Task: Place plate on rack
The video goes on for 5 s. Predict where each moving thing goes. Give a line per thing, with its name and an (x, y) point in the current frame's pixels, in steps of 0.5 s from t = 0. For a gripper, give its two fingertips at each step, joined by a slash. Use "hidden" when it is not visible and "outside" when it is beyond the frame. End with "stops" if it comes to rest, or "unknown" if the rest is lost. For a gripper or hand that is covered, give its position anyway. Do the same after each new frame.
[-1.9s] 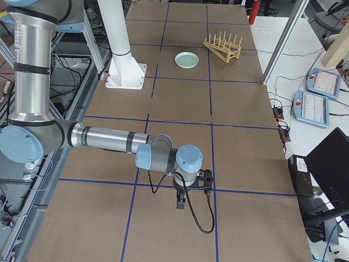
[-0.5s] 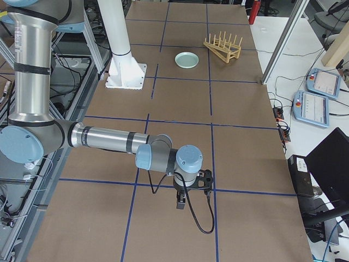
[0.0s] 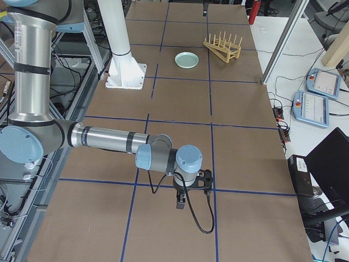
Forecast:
pale green plate: (187, 60) (187, 60) (187, 60) (187, 60) (187, 60) (187, 60) (187, 60) (189, 55) (193, 44) (197, 33) (207, 24)
robot's left gripper: (205, 14)/(204, 19) (197, 31)/(198, 36) (193, 47)/(194, 54) (190, 59)/(191, 66) (187, 64)/(188, 71) (186, 66)/(187, 72) (186, 68)/(187, 71) (186, 69)/(187, 70) (187, 65)/(187, 65) (200, 36)/(200, 36) (214, 8)/(214, 8)

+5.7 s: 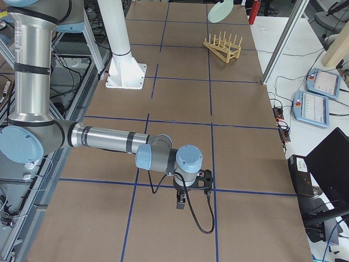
pale green plate: (220, 11) (229, 16) (236, 17) (237, 21) (237, 25) (236, 28) (235, 31) (234, 33) (233, 36) (232, 39) (233, 40)
robot's left gripper: (222, 6)/(223, 6) (231, 9)/(231, 9) (237, 9)/(237, 9) (239, 13)/(239, 13) (239, 18)/(239, 17) (238, 22)/(238, 22) (236, 25)/(236, 25) (235, 28)/(236, 27) (235, 30)/(236, 29) stops

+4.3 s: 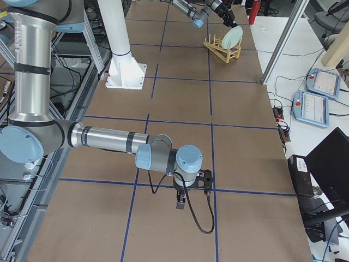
robot's left gripper: (235, 31)/(236, 29) (233, 33)/(236, 27) (233, 25)/(235, 24) (225, 13)/(224, 17) (219, 8)/(216, 15) (211, 4)/(209, 10) (201, 4)/(200, 9) (198, 0)/(198, 4) outside/(197, 2) stops

